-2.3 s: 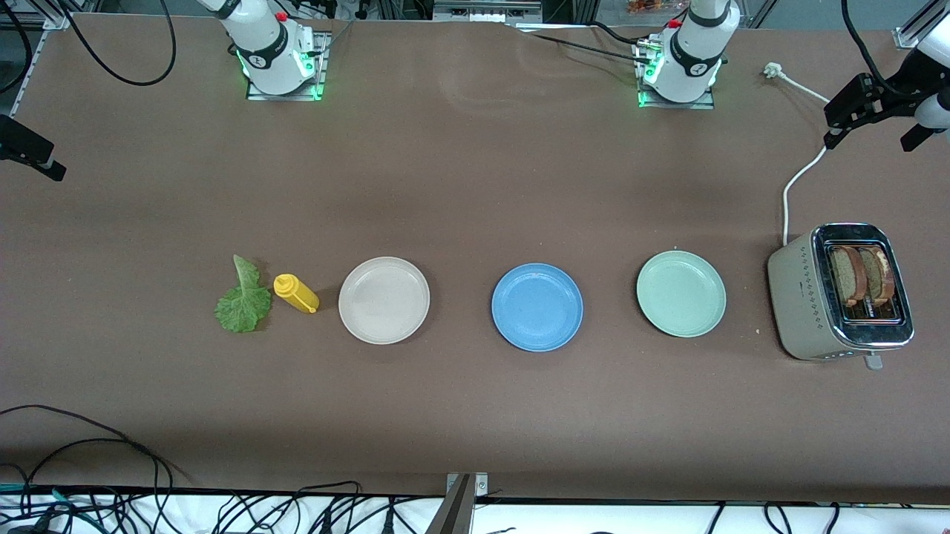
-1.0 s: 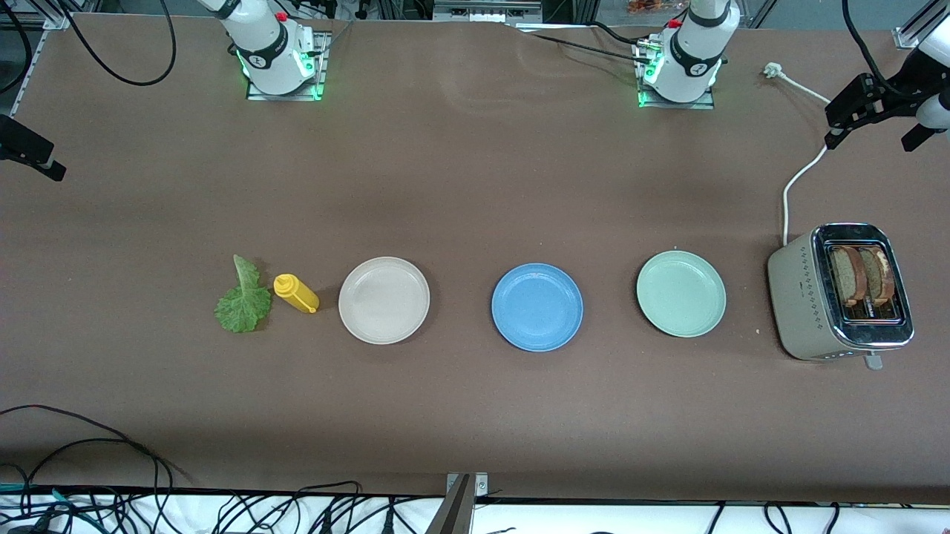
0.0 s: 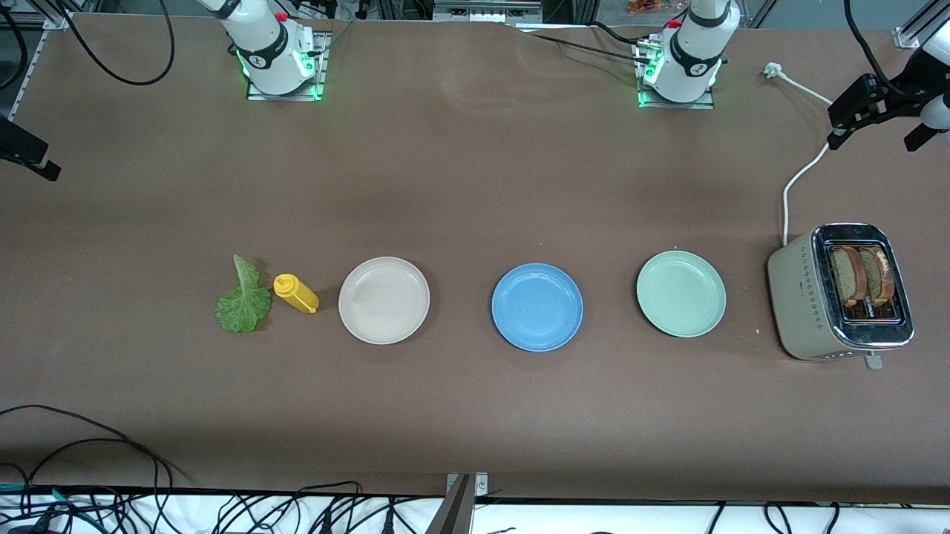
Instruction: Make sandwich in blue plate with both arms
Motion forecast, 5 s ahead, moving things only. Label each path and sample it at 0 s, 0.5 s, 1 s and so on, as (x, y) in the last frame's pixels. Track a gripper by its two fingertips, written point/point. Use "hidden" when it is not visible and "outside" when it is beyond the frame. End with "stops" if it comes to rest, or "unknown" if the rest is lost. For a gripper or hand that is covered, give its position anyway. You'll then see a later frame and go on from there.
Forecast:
robot's right gripper: outside/(55, 175) outside/(55, 175) outside/(55, 175) outside/(55, 175) outside/(52, 177) outside/(58, 171) outside/(59, 171) (18, 176)/(78, 176) (14, 176)/(74, 177) (3, 184)/(64, 185) outside/(58, 187)

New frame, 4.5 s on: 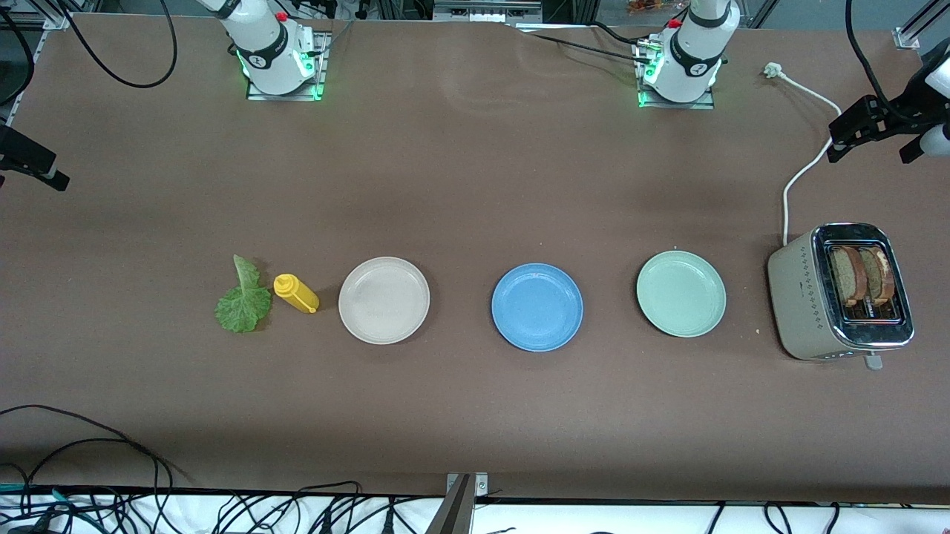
robot's right gripper: (2, 184)/(63, 185) outside/(58, 187) outside/(56, 194) outside/(53, 203) outside/(56, 211) outside/(59, 219) stops

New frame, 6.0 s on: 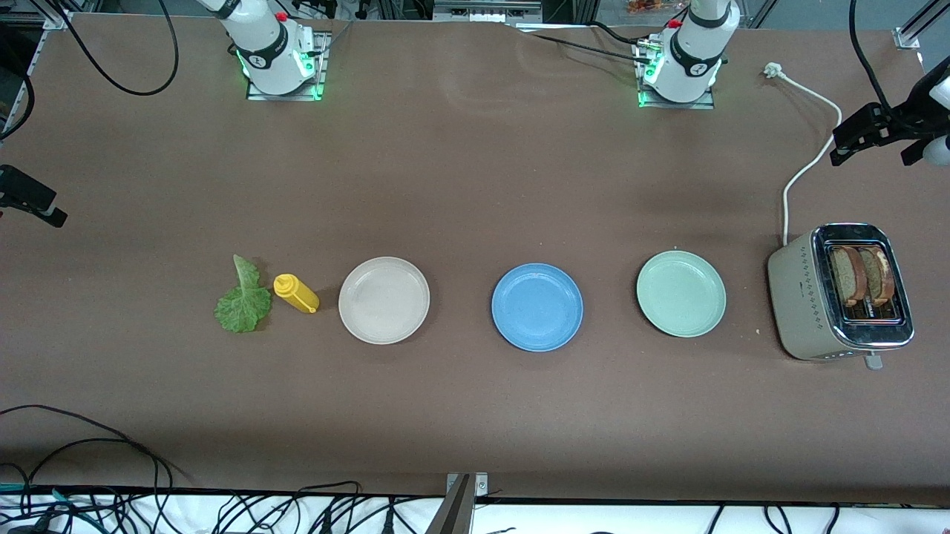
slice of brown bread: (843, 276) (843, 276) (843, 276) (843, 276) (843, 276) (843, 276) (843, 276) (851, 273) (852, 267) (837, 262) (830, 261)
robot's left gripper: (835, 159)/(901, 159) (834, 160)/(900, 160) (844, 184)/(906, 182) (865, 242)/(919, 234) (839, 274)/(888, 271) (828, 276)/(871, 276) (844, 272)/(855, 272) (856, 270)/(860, 270) (896, 247)/(901, 247) (872, 243)/(877, 243) (832, 243)/(836, 243)

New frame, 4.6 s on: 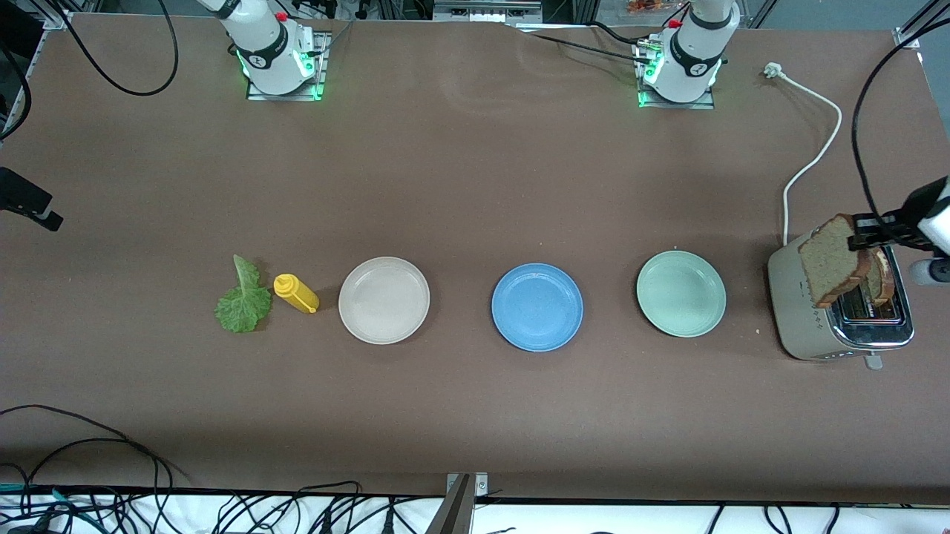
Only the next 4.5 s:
slice of brown bread: (834, 261) (829, 261) (823, 260) (798, 260) (742, 260) (690, 261) (673, 273) (591, 282) (556, 291) (529, 300)
robot's left gripper: (854, 243)/(859, 243) (832, 243)/(837, 243) (834, 243)/(839, 243) (835, 243)/(840, 243) (811, 244)/(816, 244) (704, 250)/(707, 250) (686, 263)/(689, 263) (600, 272)/(603, 273) (553, 297)/(555, 297) (540, 295)/(543, 295)
robot's right gripper: outside/(56, 225) outside/(59, 223) (1, 216)/(61, 219) outside/(50, 216) outside/(56, 217) outside/(57, 218) (1, 217)/(61, 220) (6, 219)/(65, 222) (38, 224)/(96, 223) (98, 253)/(152, 250)

